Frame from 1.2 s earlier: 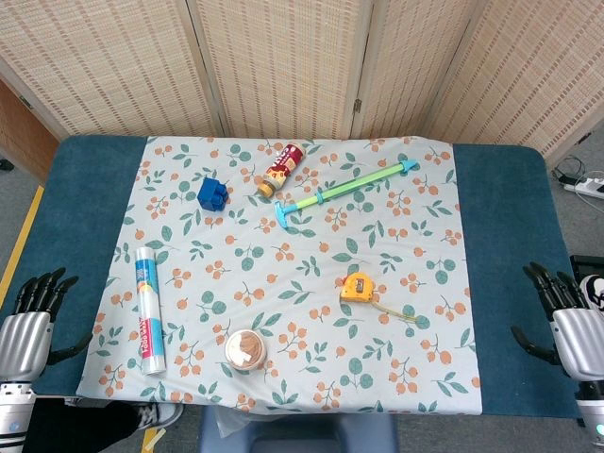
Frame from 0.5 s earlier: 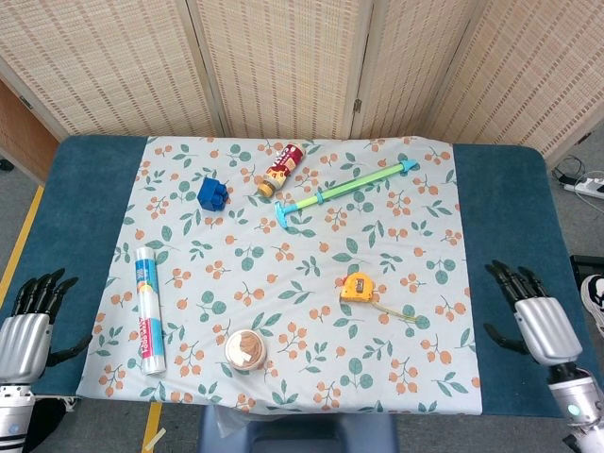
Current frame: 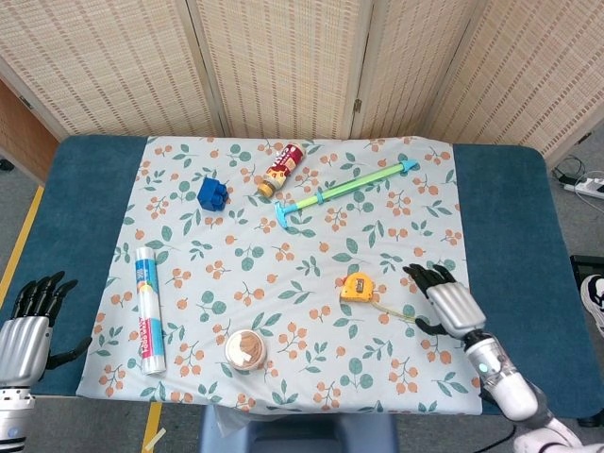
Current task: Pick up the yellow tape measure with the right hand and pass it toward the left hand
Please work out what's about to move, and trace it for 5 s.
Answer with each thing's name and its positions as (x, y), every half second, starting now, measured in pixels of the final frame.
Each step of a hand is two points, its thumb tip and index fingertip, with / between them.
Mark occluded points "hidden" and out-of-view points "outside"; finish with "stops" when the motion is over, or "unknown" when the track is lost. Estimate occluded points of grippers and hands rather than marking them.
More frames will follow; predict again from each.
yellow tape measure: (357, 289) (357, 289) (357, 289) (345, 286) (325, 283) (289, 280) (277, 284) stops
left robot hand: (92, 339)/(77, 281) (90, 340)/(76, 282) (87, 341)/(73, 283) (118, 326)/(108, 267) (168, 308)/(163, 247) (245, 302)/(250, 237) (273, 302)/(283, 239) (271, 299)/(281, 237) (266, 294)/(275, 239) (259, 282)/(268, 253) (256, 279)/(258, 274)
right robot hand: (416, 320)/(404, 268) (373, 311)/(357, 265) (362, 305)/(347, 269) (349, 302)/(337, 268) (328, 300)/(320, 266) (291, 298)/(286, 261) (279, 302)/(273, 266) stops

